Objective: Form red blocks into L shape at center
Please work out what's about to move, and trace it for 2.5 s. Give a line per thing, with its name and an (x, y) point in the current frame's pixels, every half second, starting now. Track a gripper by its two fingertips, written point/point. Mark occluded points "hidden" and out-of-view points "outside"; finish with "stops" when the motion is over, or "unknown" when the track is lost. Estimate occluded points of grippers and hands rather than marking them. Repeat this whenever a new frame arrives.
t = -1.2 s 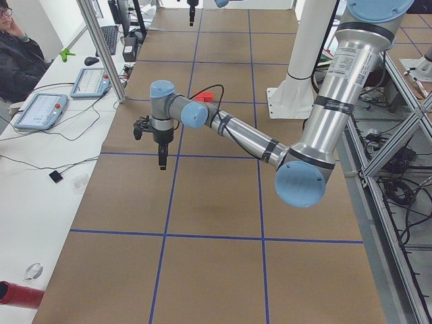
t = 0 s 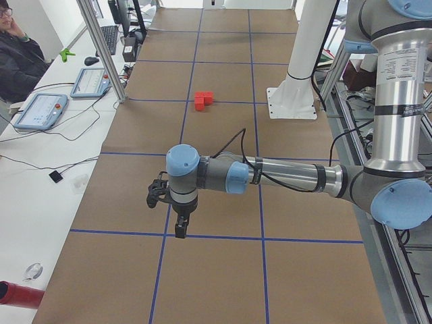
robot's left gripper: (182, 234)/(188, 211) (194, 227)/(199, 204) (195, 225)/(200, 201) (195, 225)/(200, 202) (195, 226)/(200, 203) (195, 228)/(200, 205)

